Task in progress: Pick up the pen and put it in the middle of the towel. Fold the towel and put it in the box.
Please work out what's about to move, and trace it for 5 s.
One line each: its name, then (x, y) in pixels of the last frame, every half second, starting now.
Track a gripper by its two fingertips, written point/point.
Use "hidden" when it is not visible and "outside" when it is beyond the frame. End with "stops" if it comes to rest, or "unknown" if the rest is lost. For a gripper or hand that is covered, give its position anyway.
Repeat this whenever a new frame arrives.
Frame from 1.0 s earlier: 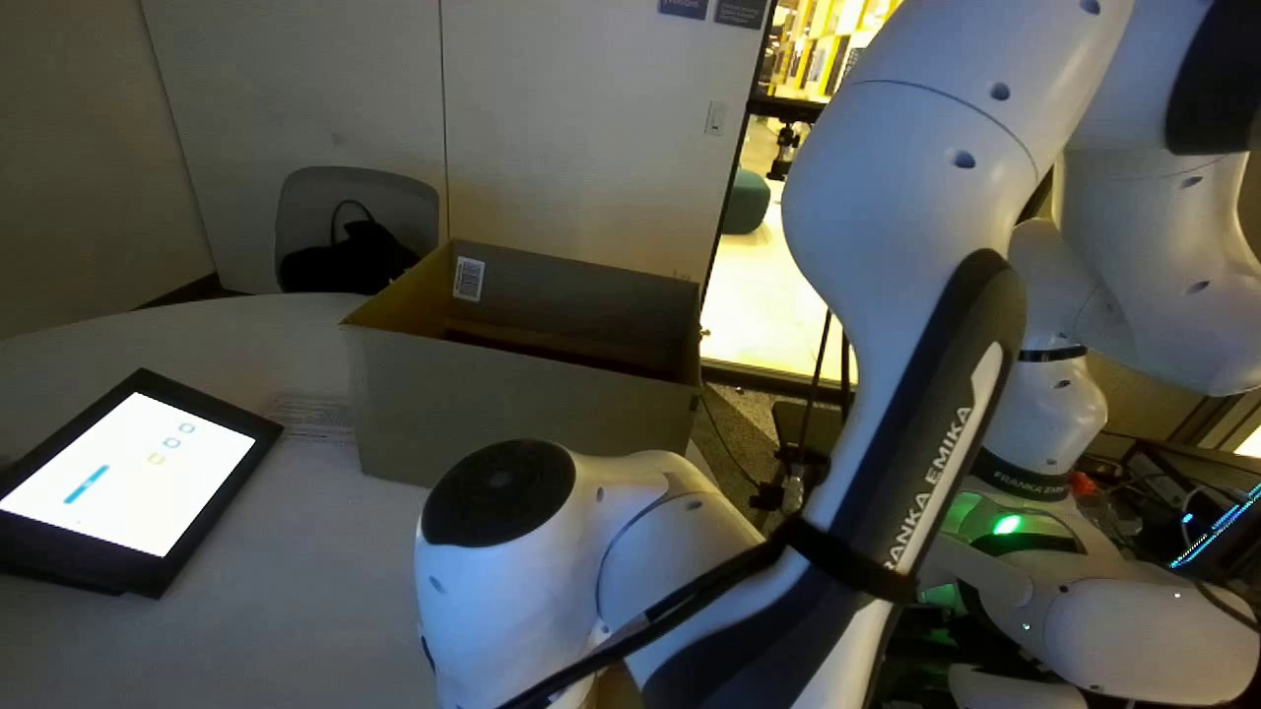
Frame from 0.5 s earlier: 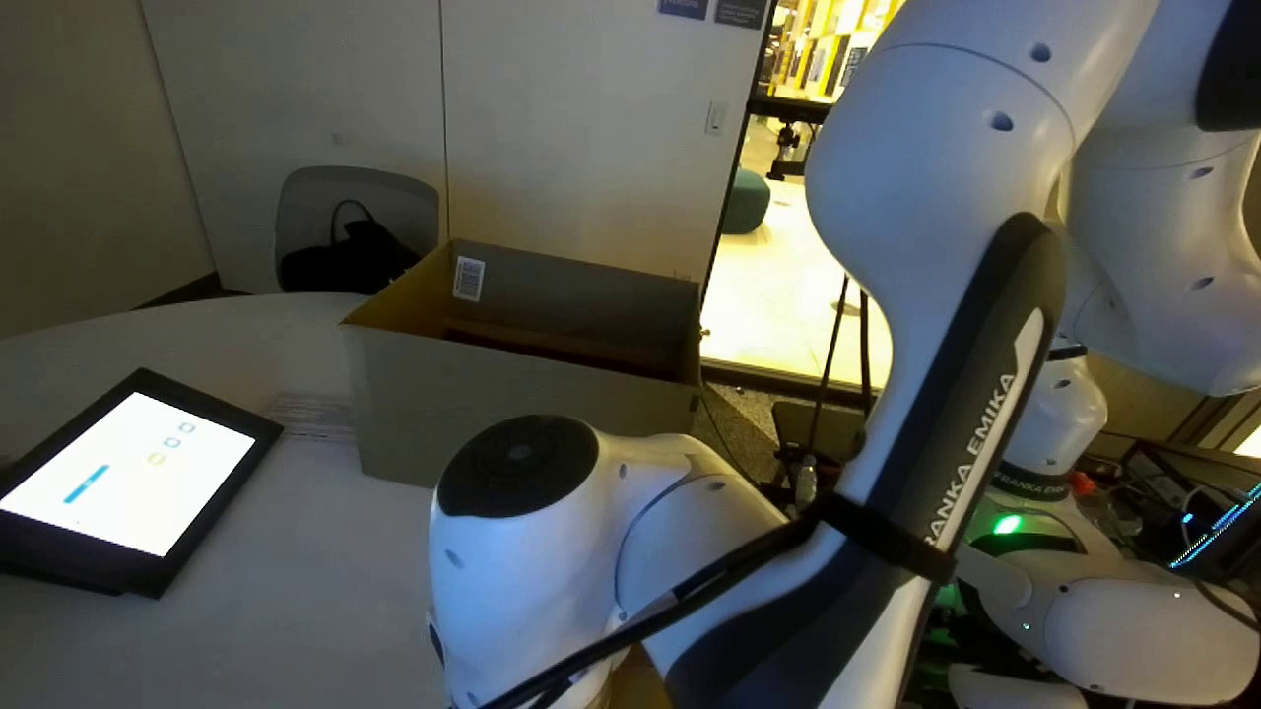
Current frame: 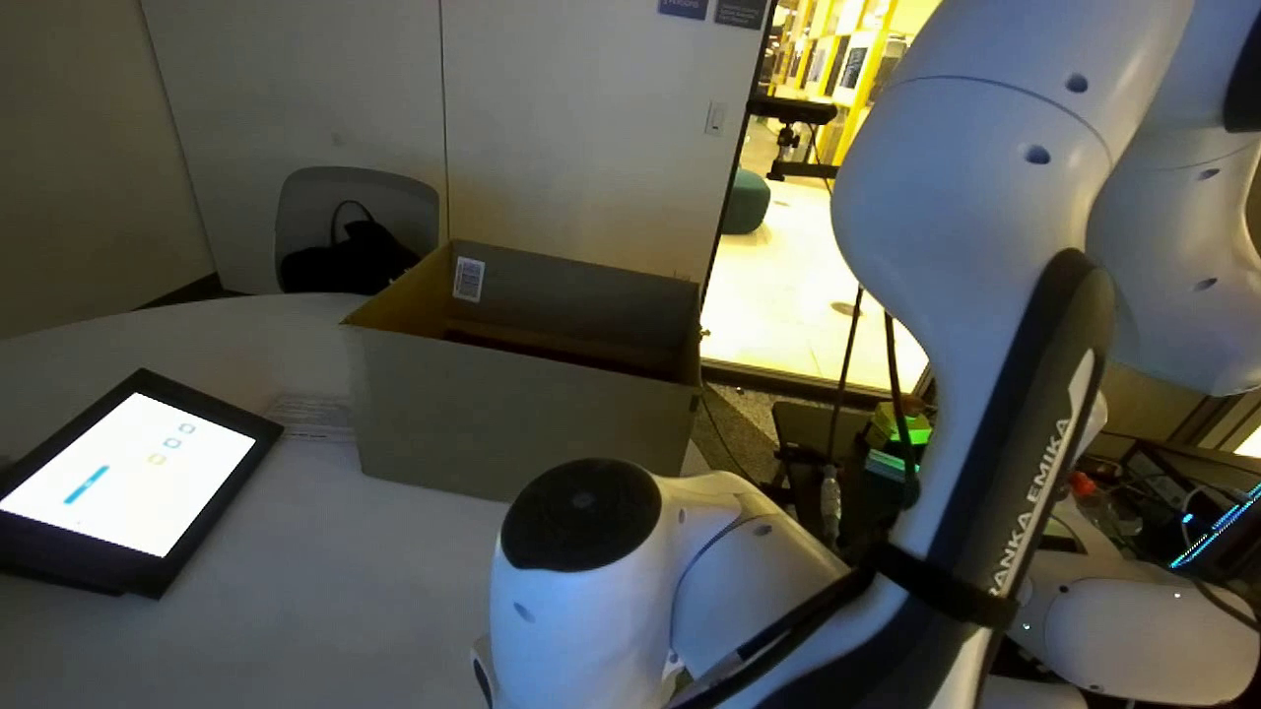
yellow-green towel: hidden hidden hidden hidden hidden hidden (497, 626) (477, 449) (492, 284) (529, 232) (557, 308)
gripper: outside outside outside outside outside outside (525, 632)/(524, 635) (490, 452)/(489, 454) (501, 253)/(499, 253) (542, 206)/(540, 206) (570, 310)/(568, 310)

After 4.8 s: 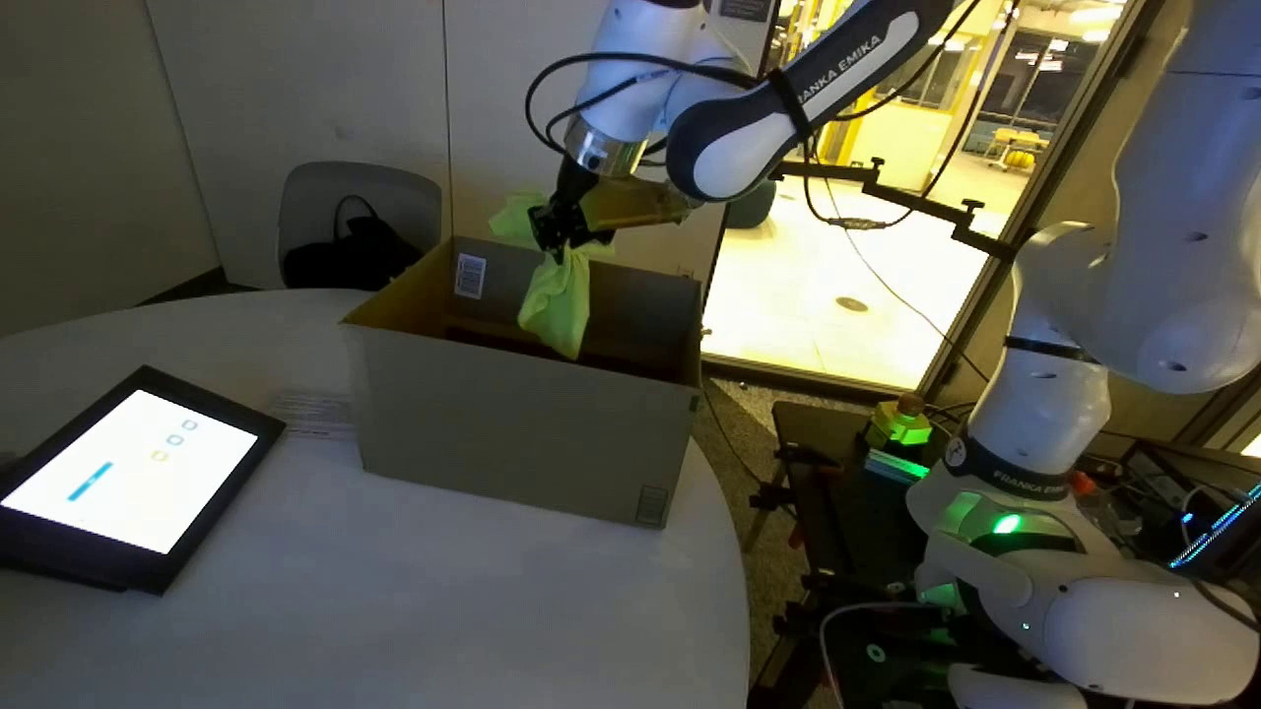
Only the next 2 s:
yellow-green towel: (550, 274) (568, 361) hidden hidden hidden
gripper: (559, 260)/(557, 261) (584, 368)/(582, 369) (603, 393)/(586, 402) (604, 342)/(563, 364) (604, 239)/(560, 259)

